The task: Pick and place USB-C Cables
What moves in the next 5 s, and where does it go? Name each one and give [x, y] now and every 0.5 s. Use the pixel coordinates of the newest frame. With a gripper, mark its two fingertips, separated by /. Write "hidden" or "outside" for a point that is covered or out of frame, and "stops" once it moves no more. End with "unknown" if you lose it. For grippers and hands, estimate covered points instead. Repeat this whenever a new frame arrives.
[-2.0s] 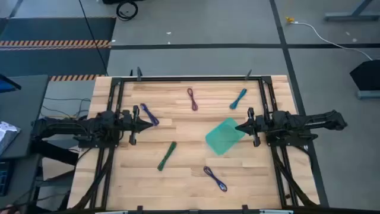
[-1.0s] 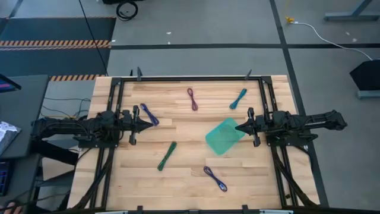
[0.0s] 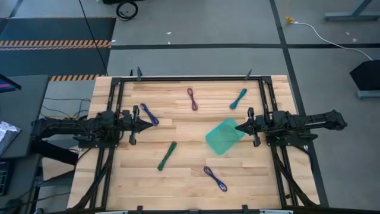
robot's left gripper: [153, 125]/[153, 125] [153, 125]/[153, 125] [153, 125]/[153, 125] [153, 125]/[153, 125] [150, 116]/[150, 117] [153, 103]/[156, 110] [155, 99]/[158, 106] [161, 103]/[164, 111] [160, 98]/[163, 106] [158, 95]/[162, 102] [159, 100]/[162, 107]
robot's right gripper: [235, 128]/[235, 128] [235, 128]/[235, 128] [236, 127]/[235, 126] [246, 115]/[246, 114] [236, 102]/[237, 99] [226, 88]/[227, 85] [239, 94]/[239, 91] [241, 101]/[240, 95] [238, 104]/[237, 97] [239, 99]/[239, 99] [230, 110]/[230, 109]

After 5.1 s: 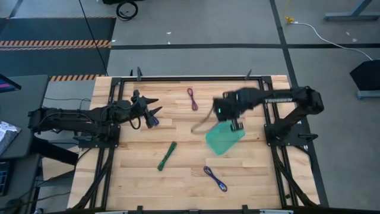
blue coiled cable: [216, 179] [216, 179] [216, 179] [216, 179] [216, 179] [216, 179] [217, 177] hidden hidden hidden [218, 140]
robot's left gripper: [159, 100]/[162, 107] [160, 103]/[163, 109] [160, 109]/[163, 115] [160, 108]/[163, 115] [160, 106]/[163, 112] [161, 110]/[164, 116] [162, 113]/[164, 120] [162, 113]/[164, 120] [162, 117]/[164, 123] stops
robot's right gripper: [228, 115]/[228, 115] [228, 134]/[227, 134] [227, 140]/[226, 137] [217, 149]/[217, 140] [214, 172]/[217, 165] [216, 183]/[219, 177] [217, 176]/[217, 174] [209, 171]/[209, 170] [206, 149]/[206, 148] [208, 137]/[208, 137] [213, 142]/[212, 142]

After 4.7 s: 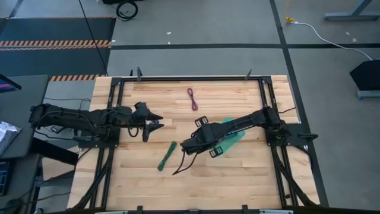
robot's left gripper: [163, 118]/[164, 125] [163, 119]/[164, 125] [163, 119]/[164, 125] [163, 119]/[164, 125] [163, 117]/[164, 124] [163, 119]/[164, 126] [163, 119]/[164, 126] [150, 110]/[155, 115] [160, 134]/[161, 139] [164, 148]/[167, 152] [169, 152]/[173, 156]
robot's right gripper: [209, 136]/[208, 135] [217, 140]/[217, 139] [217, 129]/[217, 129] [231, 126]/[231, 126] [230, 138]/[230, 138] [228, 140]/[226, 136] [199, 150]/[196, 144] [188, 157]/[185, 152] [187, 146]/[184, 141] [200, 114]/[201, 108] [230, 119]/[231, 113]

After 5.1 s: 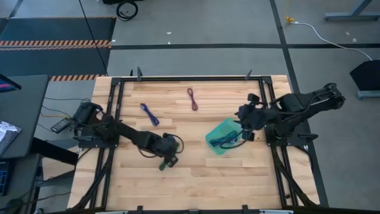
green coiled cable: [167, 156] [180, 152] [192, 147] [195, 157] [194, 160] [190, 156] [193, 153] [194, 153] [194, 151] [194, 150] [195, 148]
robot's left gripper: [169, 151]/[173, 156] [176, 153]/[177, 154] [195, 145]/[195, 146] [204, 155]/[204, 156] [193, 159]/[193, 160] [193, 155]/[193, 156] [195, 152]/[195, 153] [196, 151]/[196, 152] [196, 151]/[196, 152] [197, 149]/[197, 150] [197, 147]/[197, 149]
robot's right gripper: [234, 122]/[235, 115] [238, 129]/[239, 122] [240, 137]/[240, 130] [224, 152]/[224, 146] [211, 154]/[210, 147] [203, 155]/[202, 148] [194, 158]/[193, 152] [192, 158]/[192, 148] [193, 157]/[192, 149] [192, 152]/[192, 148] [192, 149]/[193, 148]

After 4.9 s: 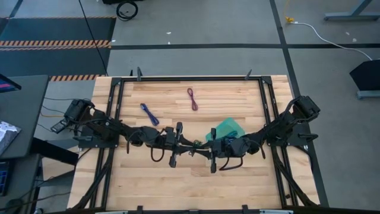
green coiled cable: [195, 148] [196, 147] [204, 144] [213, 141] [221, 138] [223, 137] [221, 134] stops
robot's left gripper: [197, 147]/[197, 149] [197, 148]/[197, 150] [194, 144]/[193, 151] [183, 142]/[183, 149] [182, 144]/[182, 150] [182, 144]/[182, 150] [182, 144]/[182, 150] [178, 133]/[180, 139] [161, 118]/[165, 122] [156, 109]/[160, 112] [164, 106]/[167, 110]
robot's right gripper: [192, 149]/[192, 148] [195, 148]/[195, 147] [199, 141]/[200, 140] [210, 128]/[211, 127] [227, 132]/[227, 132] [230, 131]/[230, 130] [230, 136]/[229, 130] [211, 136]/[213, 129] [205, 123]/[208, 118] [199, 117]/[201, 111] [198, 103]/[201, 96]

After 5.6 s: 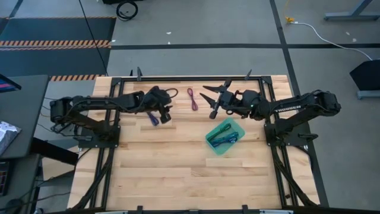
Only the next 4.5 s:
blue coiled cable: [150, 115] [150, 115] [150, 115] hidden [150, 115] [150, 115] [150, 115] [151, 114] [173, 111] [188, 111]
robot's left gripper: [170, 101]/[172, 106] [172, 106]/[174, 111] [172, 109]/[174, 114] [158, 106]/[159, 112] [145, 109]/[145, 116] [149, 111]/[145, 117] [148, 112]/[145, 116] [150, 114]/[149, 115] [173, 115]/[173, 116] [191, 112]/[191, 113]
robot's right gripper: [200, 93]/[203, 86] [200, 94]/[203, 87] [201, 101]/[203, 94] [204, 106]/[205, 100] [204, 110]/[205, 104] [205, 111]/[205, 105] [205, 111]/[205, 105] [205, 111]/[205, 105] [206, 98]/[209, 93] [199, 109]/[201, 102]

